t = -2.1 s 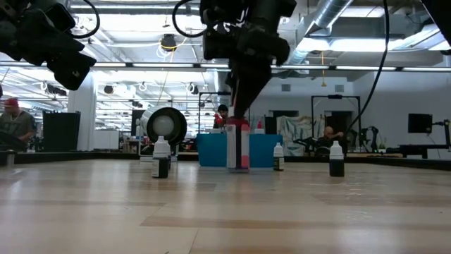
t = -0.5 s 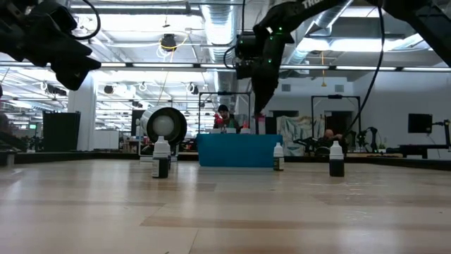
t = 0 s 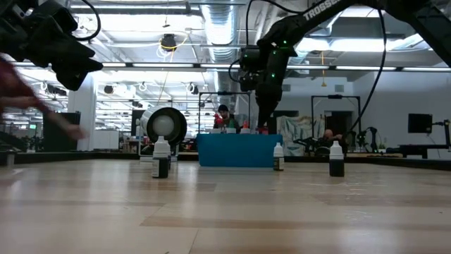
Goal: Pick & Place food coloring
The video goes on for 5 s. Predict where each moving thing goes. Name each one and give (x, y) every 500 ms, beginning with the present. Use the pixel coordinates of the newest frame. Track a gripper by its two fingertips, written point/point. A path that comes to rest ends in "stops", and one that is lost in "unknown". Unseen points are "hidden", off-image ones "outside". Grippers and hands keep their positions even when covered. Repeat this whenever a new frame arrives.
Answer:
robot's right gripper: (259, 127)/(259, 127) (260, 129)/(260, 129) (261, 130)/(261, 129) (263, 130)/(263, 130) (269, 122)/(269, 123) (285, 88)/(284, 93) (298, 50)/(296, 56) (315, 80)/(314, 86) (330, 102)/(327, 107) (348, 139)/(343, 140) (348, 161)/(343, 160)

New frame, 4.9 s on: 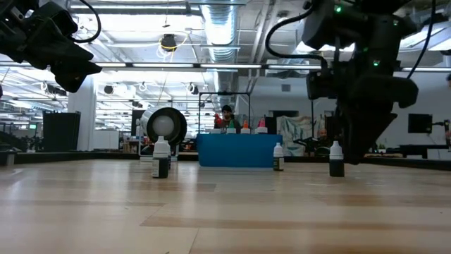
small dark bottle with white cap: (337, 159) (326, 159) (326, 159) (326, 159) (326, 159) (325, 158) (324, 158) (315, 146) (292, 123) (274, 111) (271, 115)
robot's right gripper: (351, 163)/(346, 161) (339, 155)/(334, 156) (327, 149)/(322, 152) (325, 150)/(322, 152) (324, 150)/(321, 152) (320, 150)/(319, 151) (320, 150)/(319, 150) (306, 141)/(306, 141) (282, 106)/(282, 107) (274, 107)/(275, 107) (265, 104)/(266, 105)

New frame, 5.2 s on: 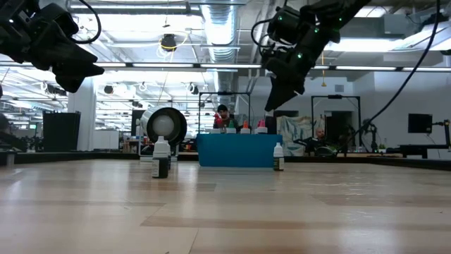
robot's left gripper: (104, 71)/(97, 60) (104, 70)/(98, 60) (104, 71)/(97, 61) (104, 71)/(98, 61) (104, 71)/(98, 61) (104, 71)/(98, 61) (105, 71)/(99, 61) (106, 73)/(102, 63) (109, 68)/(106, 56) (117, 63)/(114, 51) (131, 89)/(129, 77)
robot's right gripper: (267, 111)/(268, 111) (266, 137)/(267, 137) (264, 143)/(265, 143) (265, 144)/(267, 143) (262, 140)/(264, 140) (254, 115)/(255, 116) (262, 103)/(263, 103) (289, 92)/(290, 94) (310, 80)/(311, 82) (327, 68)/(328, 71) (342, 71)/(343, 75)

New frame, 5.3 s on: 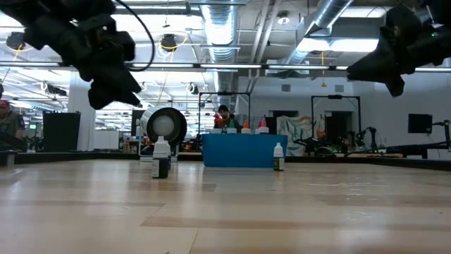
robot's left gripper: (142, 102)/(142, 91) (159, 129)/(161, 121) (169, 138)/(173, 131) (161, 143)/(168, 138) (162, 143)/(169, 138) (163, 142)/(170, 135) (163, 142)/(170, 136) (163, 142)/(170, 136) (165, 140)/(172, 134) (166, 140)/(173, 134) (164, 156)/(172, 151)

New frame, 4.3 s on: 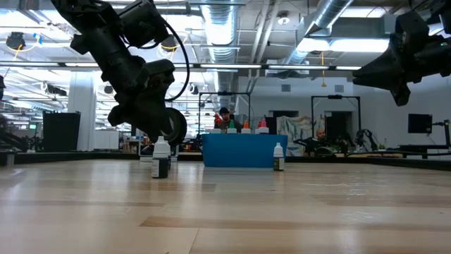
small blue bottle with white cap: (166, 155) (166, 155) (164, 155) (173, 149) (196, 122) (220, 103) (231, 121) hidden hidden hidden hidden
blue plastic bin: (245, 150) (245, 150) (245, 150) (245, 150) (245, 150) (245, 150) (245, 150) (245, 150) (245, 150) (241, 150) (234, 150)
robot's left gripper: (166, 140)/(173, 134) (164, 153)/(172, 148) (165, 167)/(173, 163) (176, 160)/(181, 157) (202, 126)/(205, 124) (218, 98)/(221, 97) (235, 117)/(238, 116) (228, 141)/(231, 141) (222, 149)/(225, 149) (223, 161)/(226, 162) (221, 163)/(226, 164)

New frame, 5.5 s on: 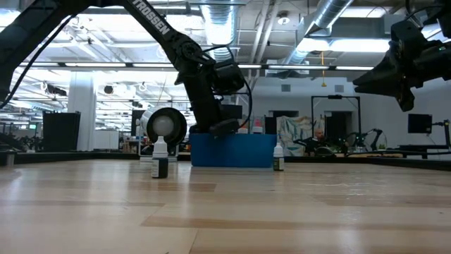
robot's left gripper: (220, 162)/(227, 164) (225, 148)/(232, 149) (220, 130)/(227, 130) (217, 102)/(223, 101) (202, 76)/(211, 76) (167, 61)/(189, 56) (149, 62)/(178, 58) (151, 115)/(181, 118) (138, 145)/(166, 154) (136, 169)/(163, 178) (144, 171)/(164, 178)

